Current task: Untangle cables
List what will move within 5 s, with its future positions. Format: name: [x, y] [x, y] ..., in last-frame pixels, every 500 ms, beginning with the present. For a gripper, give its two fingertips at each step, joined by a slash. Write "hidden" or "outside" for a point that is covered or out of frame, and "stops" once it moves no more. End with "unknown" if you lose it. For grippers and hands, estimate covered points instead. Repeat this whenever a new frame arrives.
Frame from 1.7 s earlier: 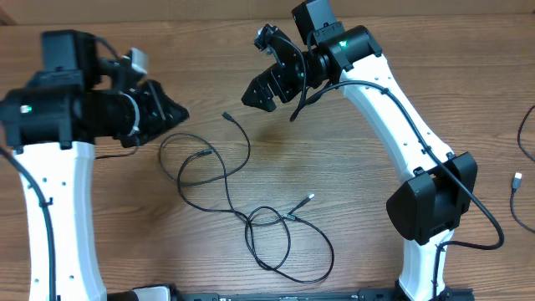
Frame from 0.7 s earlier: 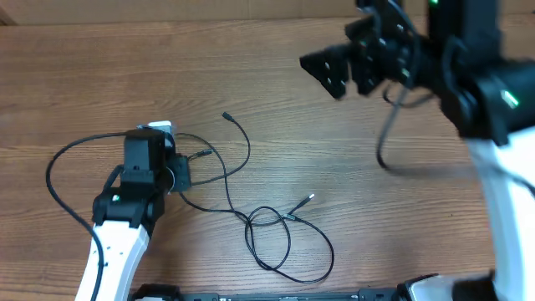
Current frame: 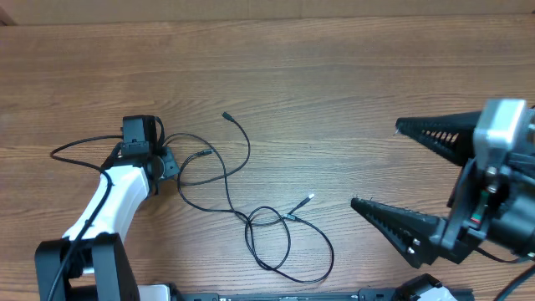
short black cable: [226, 171] [226, 171] [226, 171] [225, 162] [223, 136] [224, 103] [226, 93] [230, 98] [233, 102] [219, 103] [219, 115]
long black cable with silver plugs: [257, 226] [257, 226] [257, 226] [257, 225] [255, 217] [250, 200] [247, 194] stops
robot's left gripper: [153, 168]/[162, 164] [159, 158]/[170, 155] [158, 163]/[168, 159] [181, 155]/[182, 155] [175, 64]/[176, 64] [214, 41]/[214, 41] [217, 43]/[217, 43] [268, 70]/[268, 70] [231, 67]/[231, 67] [207, 59]/[207, 59] [196, 64]/[196, 64]
robot's right gripper: [357, 196]/[393, 125] [329, 181]/[359, 122] [331, 194]/[357, 130] [334, 186]/[365, 128] [297, 149]/[326, 106] [280, 145]/[287, 92] [247, 107]/[250, 57] [241, 96]/[245, 44] [251, 102]/[251, 80] [252, 126]/[246, 76] [250, 125]/[240, 74]

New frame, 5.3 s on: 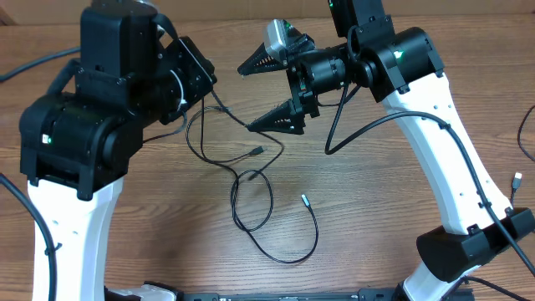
short black cable: [234, 130] [224, 125] [237, 111] [251, 96] [244, 101] [227, 85] [239, 68] [233, 63] [225, 73] [273, 62] [351, 51]
robot's left gripper: [210, 68]/[211, 67] [208, 60]/[208, 60] [254, 41]/[255, 41] [257, 42]/[257, 42] [243, 40]/[243, 40] [242, 30]/[242, 30] [244, 7]/[244, 7] outside outside [288, 8]/[321, 5] [280, 25]/[331, 28]
robot's right gripper: [250, 125]/[239, 74] [249, 121]/[239, 69] [239, 88]/[245, 39] [240, 67]/[241, 60] [240, 62]/[245, 47] [239, 61]/[239, 60] [232, 83]/[242, 52] [224, 83]/[232, 52] [212, 80]/[214, 66] [245, 52]/[245, 52] [336, 12]/[336, 12]

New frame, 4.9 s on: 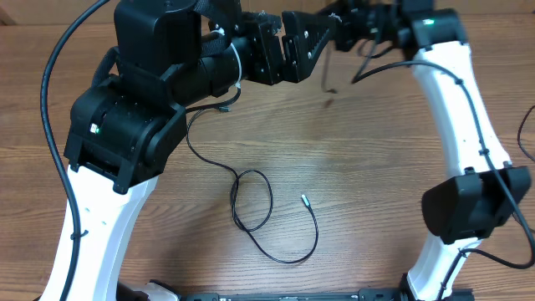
short black cable: [333, 52] [426, 46] hidden hidden [532, 74] stops
robot's left gripper: [281, 23]/[332, 24] [279, 57]/[328, 61] [282, 62]/[329, 79] [280, 66]/[328, 83] [279, 71]/[326, 88] [222, 62]/[274, 72] [154, 101]/[208, 102] [140, 135]/[193, 129] [172, 178]/[220, 173] [188, 191]/[232, 188] [223, 199]/[250, 198]
robot's right gripper: [312, 19]/[312, 19] [441, 5]/[441, 5] outside outside outside [473, 11]/[513, 19] [347, 48]/[381, 36] [309, 108]/[335, 89] [272, 142]/[297, 119] [273, 119]/[308, 103] [282, 106]/[320, 95]

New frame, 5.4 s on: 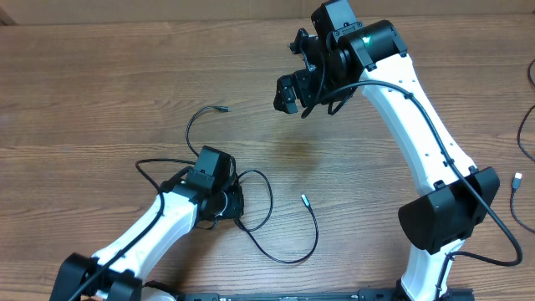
long black cable with silver plugs: [247, 194] [250, 182] [254, 156] [237, 127] [240, 135] [241, 131] [242, 126] [240, 121] [237, 118] [238, 106] [240, 100]
robot's left gripper: [233, 207]/[239, 206] [239, 206]/[239, 206] [234, 147]/[234, 147] [223, 129]/[223, 129] [228, 127]/[228, 127] [228, 118]/[228, 118] [220, 111]/[220, 111] [218, 103]/[218, 103] [217, 100]/[218, 100] [214, 86]/[214, 86] [204, 83]/[204, 83]
robot's right gripper: [278, 106]/[315, 96] [276, 103]/[313, 92] [280, 99]/[316, 90] [259, 101]/[284, 92] [253, 100]/[273, 92] [256, 107]/[277, 99] [251, 104]/[273, 95] [238, 115]/[260, 106] [234, 120]/[237, 118] [234, 115]/[234, 115] [252, 103]/[253, 103]

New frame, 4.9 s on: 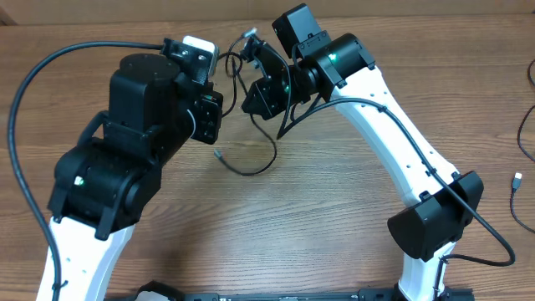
long black cable with silver plugs: [242, 104] [236, 86] [217, 86] [234, 92] [233, 98] [243, 97] [249, 103] [319, 82] [407, 54] [509, 96] [528, 130]
robot's left gripper: [209, 86]/[209, 86] [170, 78]/[170, 78] [162, 84]/[162, 84] [194, 81]/[194, 81] [215, 79]/[215, 79] [220, 77]/[220, 77] [221, 72]/[225, 72] [208, 83]/[248, 77] [214, 81]/[250, 81] [219, 81]/[254, 82] [232, 80]/[267, 84]
robot's right gripper: [247, 107]/[247, 107] [283, 83]/[283, 82] [300, 73]/[300, 73] [267, 83]/[267, 83] [238, 93]/[238, 93] [230, 105]/[224, 90] [218, 106]/[218, 106] [271, 57]/[271, 57] [411, 14]/[411, 14] outside outside

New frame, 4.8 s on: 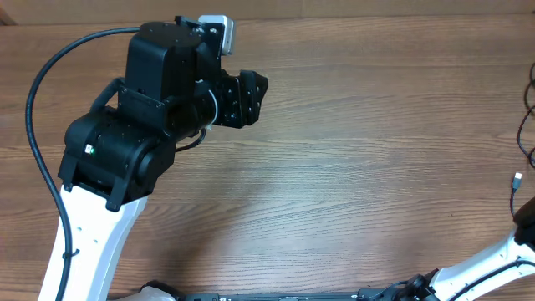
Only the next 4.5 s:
long black cable with silver plugs: [530, 130] [524, 131] [521, 140] [514, 177] hidden hidden hidden [522, 131] stops
robot's left gripper: [231, 80]/[266, 83] [231, 81]/[267, 87] [188, 78]/[232, 97] [120, 152]/[152, 164] [90, 207]/[121, 209] [106, 198]/[135, 198] [142, 192]/[166, 192] [133, 192]/[160, 188] [131, 192]/[162, 186] [128, 189]/[165, 182]
robot's right gripper: outside outside outside [351, 12]/outside [332, 71]/[395, 51] [439, 131]/[514, 132] [457, 185]/[526, 191] [401, 126]/[458, 140] [383, 124]/[441, 117] [414, 97]/[469, 92]

